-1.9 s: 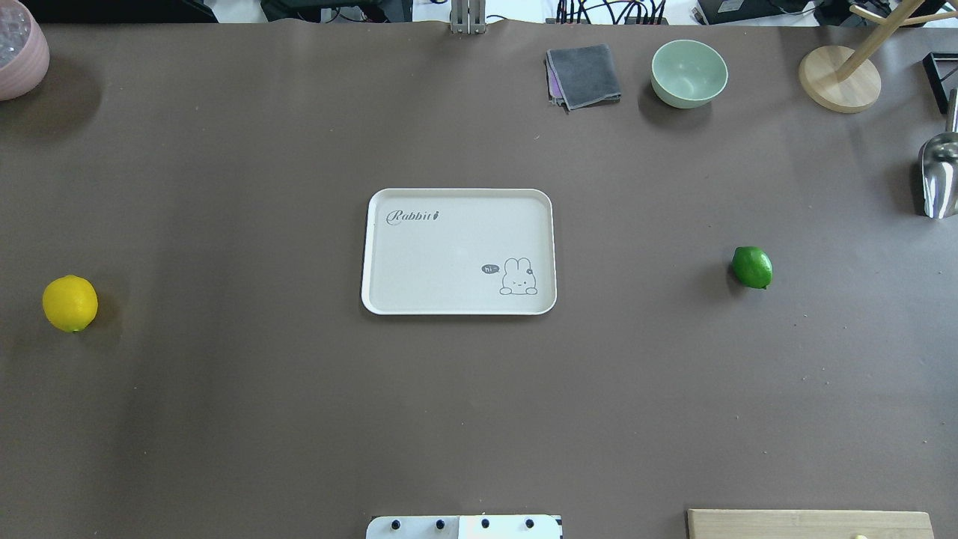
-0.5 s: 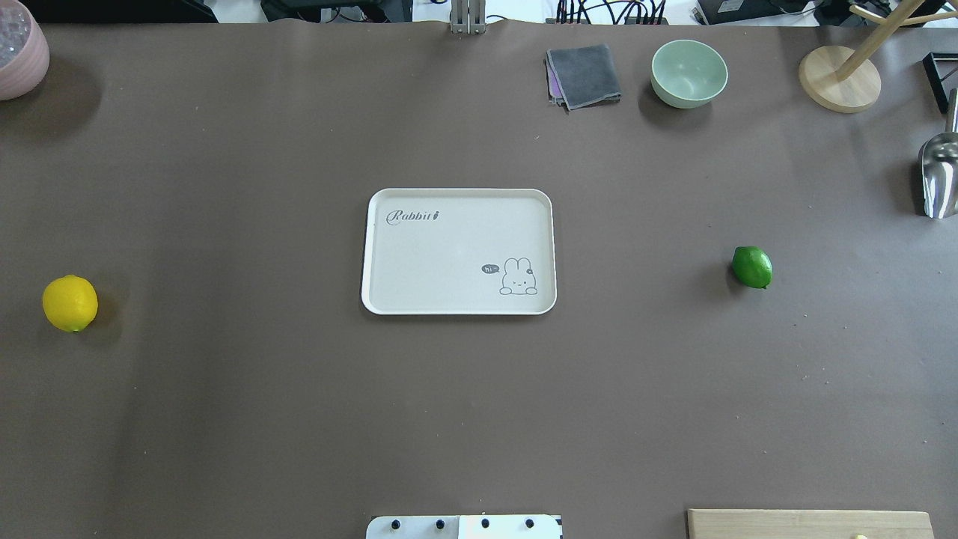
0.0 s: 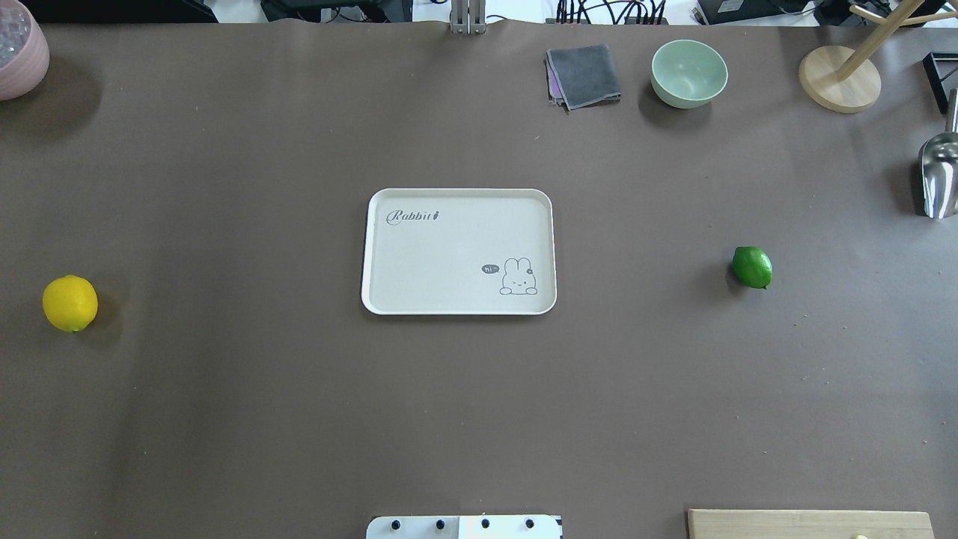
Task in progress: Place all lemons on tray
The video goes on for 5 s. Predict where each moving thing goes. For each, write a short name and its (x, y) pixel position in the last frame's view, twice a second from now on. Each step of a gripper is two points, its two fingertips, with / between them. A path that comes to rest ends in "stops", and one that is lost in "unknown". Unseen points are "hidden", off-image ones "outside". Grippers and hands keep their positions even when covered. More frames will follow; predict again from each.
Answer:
yellow lemon: (70, 302) (70, 302) (70, 302) (70, 302) (70, 302) (70, 302) (72, 304) (75, 305) (112, 288) (193, 249) (288, 249)
robot's left gripper: outside outside outside outside/(52, 248) (21, 277)/(73, 265) (32, 287)/(83, 274) (43, 300)/(95, 287) (57, 311)/(102, 301) (77, 300)/(114, 292) (153, 240)/(190, 233) (276, 251)/(315, 246)
robot's right gripper: outside (912, 245)/(957, 238) (846, 238)/(892, 233) (831, 235)/(878, 231) (831, 235)/(878, 231) (831, 235)/(878, 231) (832, 235)/(878, 231) (832, 236)/(879, 231) (832, 235)/(878, 231) (830, 233)/(876, 228) (828, 229)/(874, 224)

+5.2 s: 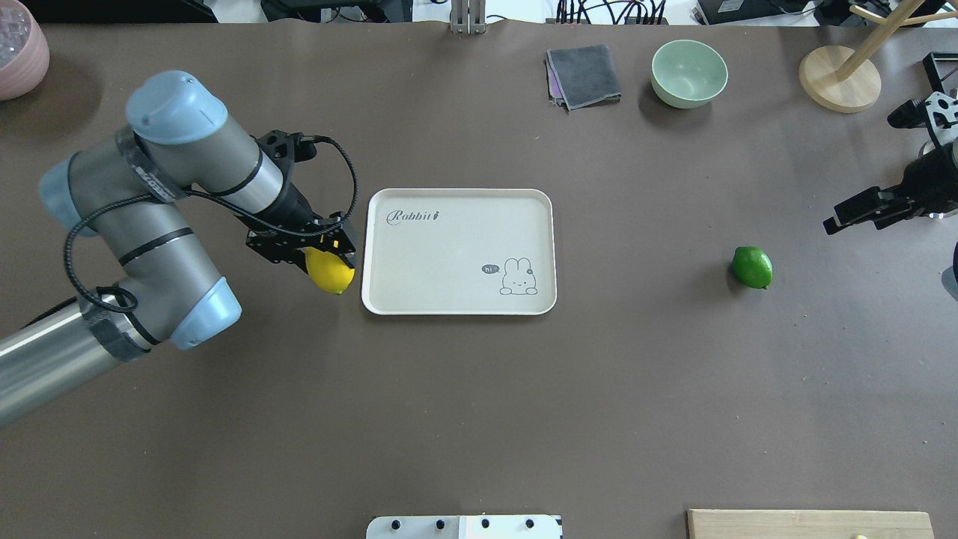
yellow lemon: (328, 266) (373, 266) (380, 264) stops
green lime: (751, 268) (751, 268) (751, 268) (751, 268) (751, 268) (751, 268) (751, 268) (754, 266) (738, 255) (668, 237) (580, 224)
robot's left gripper: (311, 266)/(349, 261) (359, 270)/(397, 263) (361, 266)/(401, 258) (327, 219)/(377, 205) (227, 172)/(277, 160) (163, 173)/(212, 170) (154, 175)/(203, 173) stops
robot's right gripper: (827, 229)/(874, 224) (827, 228)/(873, 223) (825, 227)/(871, 222) (802, 213)/(850, 213) (759, 236)/(811, 236) (732, 270)/(789, 261) (734, 276)/(785, 259) (737, 276)/(782, 261) (732, 268)/(760, 259) (658, 240)/(689, 236) (550, 223)/(580, 224)

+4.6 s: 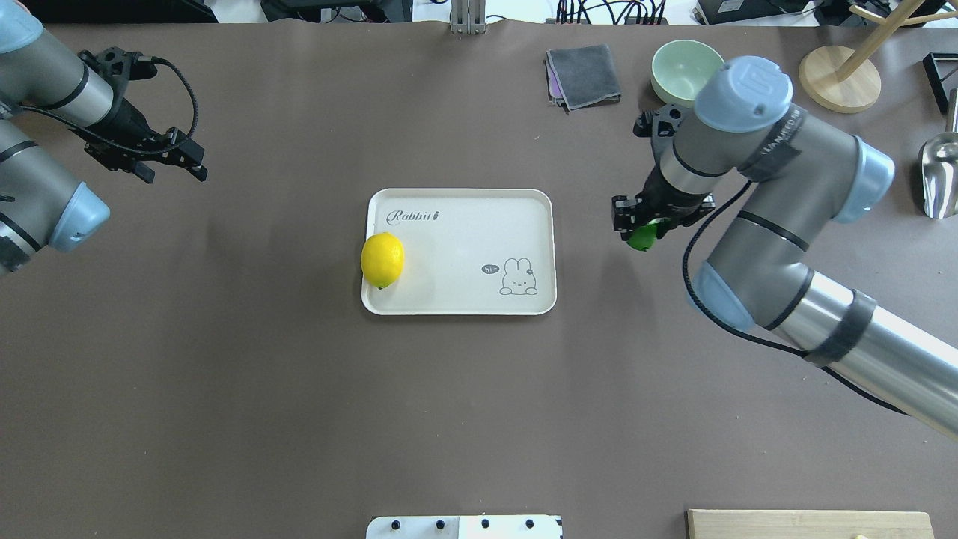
green lime: (641, 231) (557, 221) (486, 228) (416, 237) stops
robot's left gripper: (154, 177)/(202, 176) (155, 178)/(203, 177) (155, 180)/(204, 178) (156, 179)/(204, 178) (120, 158)/(170, 157) (2, 141)/(54, 146) outside outside outside outside outside
robot's right gripper: (627, 235)/(657, 233) (536, 223)/(566, 224) (523, 224)/(566, 225) (526, 221)/(580, 221) (602, 194)/(655, 192) (759, 172)/(811, 164) (916, 197)/outside outside outside outside outside

